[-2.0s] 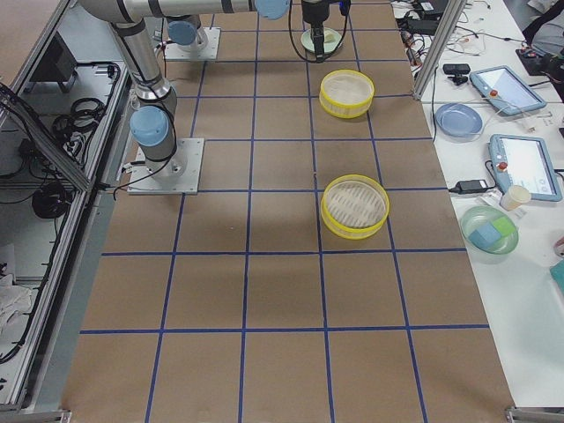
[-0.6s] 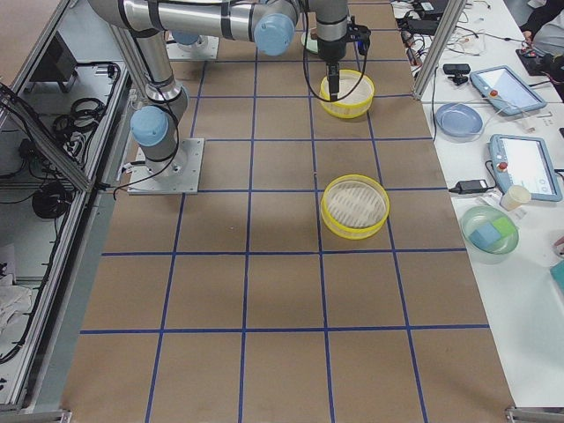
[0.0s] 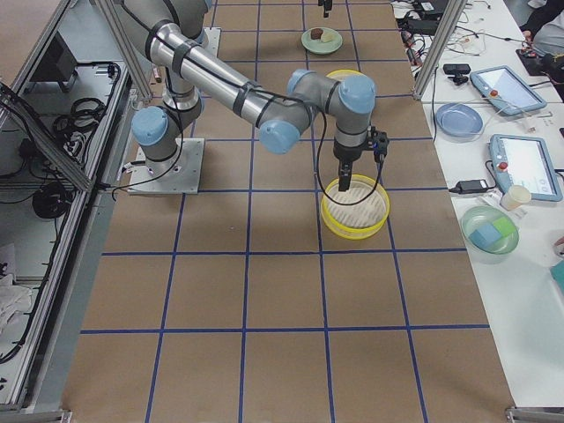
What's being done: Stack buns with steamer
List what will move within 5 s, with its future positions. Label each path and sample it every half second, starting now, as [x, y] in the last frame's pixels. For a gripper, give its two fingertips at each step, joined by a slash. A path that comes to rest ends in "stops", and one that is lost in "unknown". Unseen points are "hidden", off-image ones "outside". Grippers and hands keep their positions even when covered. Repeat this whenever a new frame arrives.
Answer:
yellow steamer tray: [354, 206] [354, 206] [354, 206] [353, 206] [349, 207] [346, 204] [344, 192] [344, 168] [347, 139] [350, 112] [350, 99]
white bun: [327, 36] [327, 36] [327, 36] [333, 37] [344, 39] [347, 50] [344, 67] [345, 76] hidden hidden hidden
robot's left gripper: [319, 8]/[325, 18] [324, 23]/[331, 33] [326, 33]/[332, 41] [332, 34]/[334, 36] [348, 34]/[350, 35] [349, 54]/[350, 55] [345, 68]/[346, 68] [344, 75]/[344, 76] [341, 72]/[347, 77] [339, 71]/[348, 77] [343, 54]/[350, 61]
robot's right gripper: [343, 163]/[342, 187] [350, 204]/[351, 228] [351, 216]/[352, 238] [349, 223]/[350, 241] [348, 231]/[348, 238] [348, 232]/[348, 235] [346, 220]/[346, 222] [347, 191]/[347, 193] [351, 150]/[351, 152] [350, 131]/[350, 132] [348, 118]/[348, 120]

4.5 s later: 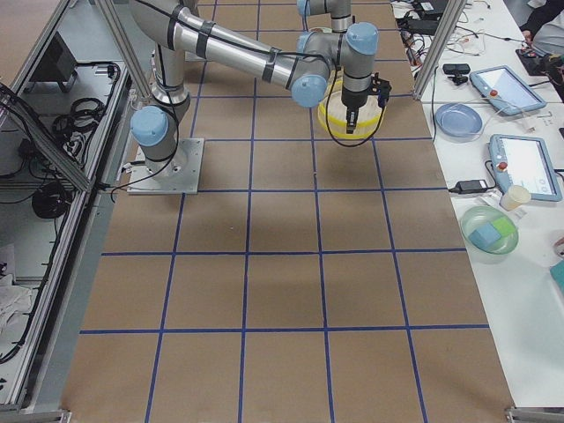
yellow steamer tray: [350, 112] [350, 100] [349, 87] [349, 78] stops
robot's left gripper: [339, 71]/[348, 77] [343, 55]/[350, 62] [339, 22]/[344, 32] [327, 16]/[330, 28] [318, 20]/[323, 31] [316, 27]/[321, 37] [315, 31]/[320, 39] [317, 35]/[318, 37] [323, 29]/[324, 30] [333, 25]/[334, 26] [348, 31]/[349, 32]
robot's right gripper: [350, 131]/[350, 133] [348, 119]/[348, 121] [344, 100]/[344, 102] [343, 94]/[342, 96] [344, 98]/[344, 100] [343, 97]/[342, 98] [342, 98]/[341, 99] [343, 94]/[342, 96] [347, 84]/[343, 99] [344, 83]/[342, 101] [317, 70]/[316, 90]

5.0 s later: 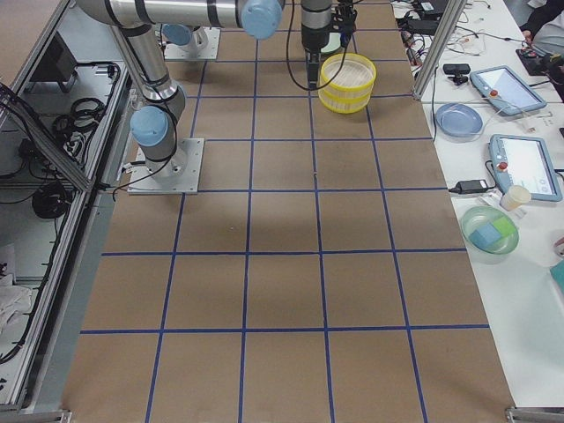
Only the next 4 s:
robot's left gripper: [349, 32]/[350, 33] [347, 48]/[348, 49] [341, 58]/[342, 59] [337, 53]/[344, 59] [338, 40]/[344, 48] [330, 8]/[334, 19] outside outside outside
robot's right gripper: [314, 67]/[312, 87] [296, 41]/[292, 59] [306, 39]/[302, 57] [308, 43]/[305, 60] [308, 44]/[305, 61] [314, 41]/[314, 58] [311, 46]/[312, 63] [307, 48]/[308, 65] [307, 48]/[308, 65]

